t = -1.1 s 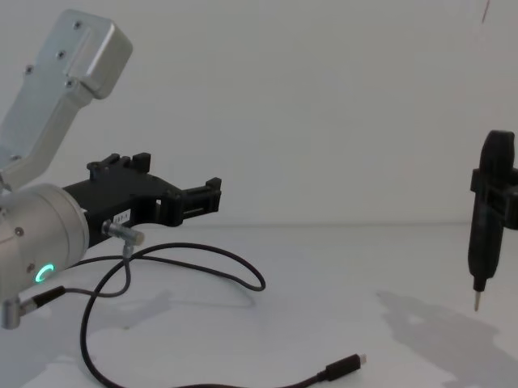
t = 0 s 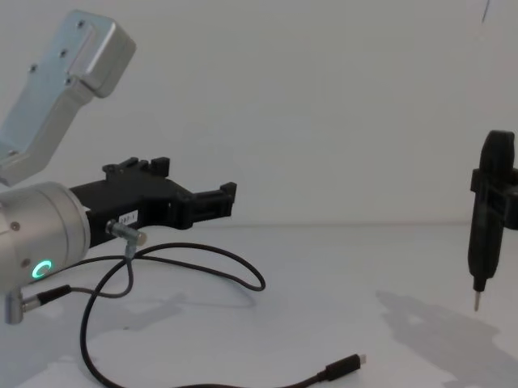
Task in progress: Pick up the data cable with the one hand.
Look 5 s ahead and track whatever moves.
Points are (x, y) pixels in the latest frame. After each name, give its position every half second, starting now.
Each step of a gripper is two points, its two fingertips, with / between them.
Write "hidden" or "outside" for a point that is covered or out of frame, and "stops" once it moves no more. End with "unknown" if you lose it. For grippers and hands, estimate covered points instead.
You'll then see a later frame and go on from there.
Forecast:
black data cable: (191, 310) (191, 310) (191, 310) (191, 310) (191, 310) (191, 310) (191, 310) (192, 310) (192, 308) (193, 300) (195, 288)
left gripper: (164, 167)/(231, 192) (191, 184)/(250, 211) (215, 210)/(262, 237) (220, 250)/(253, 280) (218, 289)/(236, 322) (215, 308)/(233, 347) (213, 327)/(230, 372) (217, 342)/(231, 384) (229, 355)/(236, 379) (232, 356)/(234, 368) (235, 340)/(236, 345)

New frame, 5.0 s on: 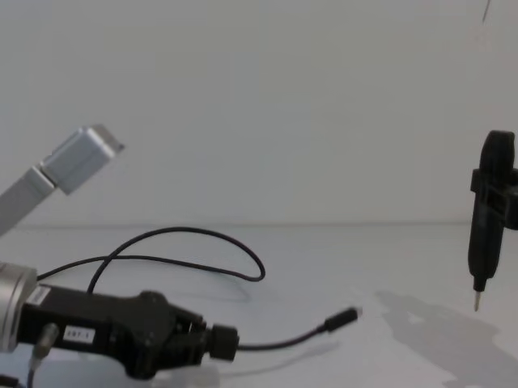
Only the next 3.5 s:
black data cable: (195, 288) (211, 247) (208, 233) (211, 238) (222, 244) stops
black voltage tester pen: (490, 210) (490, 210) (490, 210) (490, 210) (485, 192) (464, 141) (455, 120) (447, 113)
left gripper: (235, 340)/(236, 345) (253, 258)/(256, 262) (250, 238)/(253, 242) (251, 247)/(253, 251) (261, 255)/(262, 259) stops
right gripper: (475, 180)/(499, 178) (475, 180)/(499, 178) (475, 180)/(499, 178) (475, 180)/(499, 178) (472, 161)/(495, 160) (456, 108)/(475, 110) (449, 84)/(467, 88) (441, 76)/(460, 81)

